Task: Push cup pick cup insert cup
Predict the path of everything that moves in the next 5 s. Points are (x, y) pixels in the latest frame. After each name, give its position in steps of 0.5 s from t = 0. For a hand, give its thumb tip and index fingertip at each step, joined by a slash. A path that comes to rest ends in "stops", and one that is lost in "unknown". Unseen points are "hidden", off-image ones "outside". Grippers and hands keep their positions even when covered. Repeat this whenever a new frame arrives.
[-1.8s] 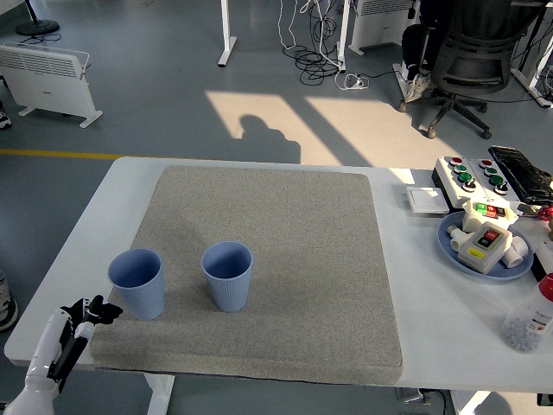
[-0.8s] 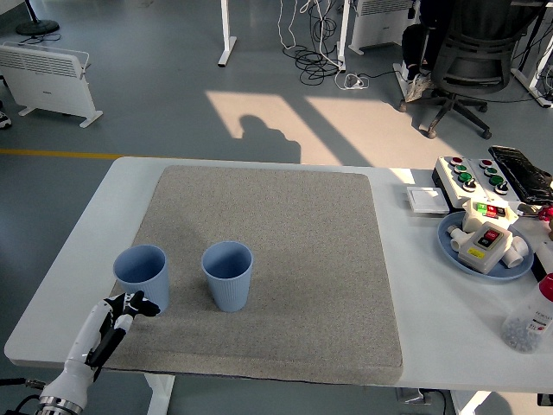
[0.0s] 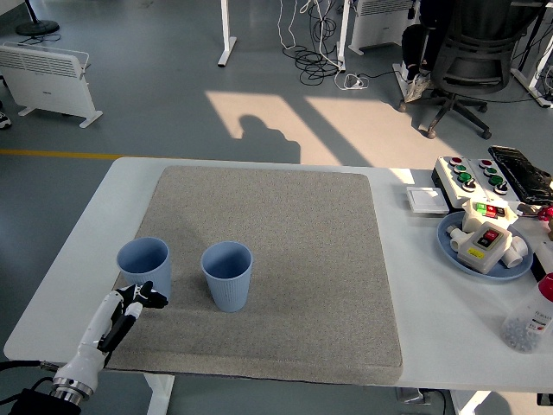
blue ribbed cup: (146, 271) (148, 260) (151, 250) (154, 242) (157, 234) (160, 228) (161, 223) (162, 220) stops
white and black robot hand: (149, 283)/(166, 298) (150, 268)/(166, 285) (152, 255)/(168, 271) (158, 246)/(173, 263) (163, 239)/(177, 256) (166, 230)/(180, 247) (169, 225)/(182, 242) (169, 222)/(182, 239) (168, 217)/(181, 235) (156, 218)/(170, 235) (148, 201)/(162, 215)

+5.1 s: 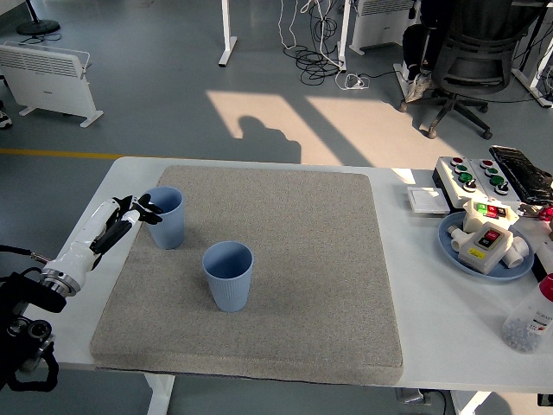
blue ribbed cup: (228, 275) (228, 275) (228, 275) (228, 275) (224, 268) (218, 237) (201, 207) (169, 179) (155, 169) (151, 175) (150, 180)
white and black robot hand: (147, 196)/(161, 210) (237, 273)/(241, 216) (238, 296)/(260, 231) (232, 291)/(261, 239) (230, 285)/(252, 246) (222, 258)/(248, 219) (204, 228)/(232, 191) (174, 199)/(197, 163) (162, 186)/(181, 150) (159, 192)/(177, 156) (158, 198)/(175, 163)

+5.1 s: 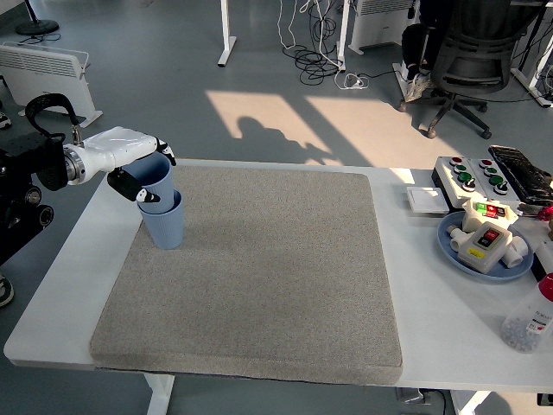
blue ribbed cup: (149, 182) (161, 210) stops
white and black robot hand: (158, 200)/(175, 164) (161, 196)/(180, 136) (164, 190)/(174, 122) (117, 158)/(125, 131) (49, 169)/(88, 173) (0, 232)/(10, 228) (0, 251)/(33, 245) (0, 239)/(41, 233) (10, 243)/(46, 239) (0, 243)/(33, 238) (0, 242)/(24, 237)

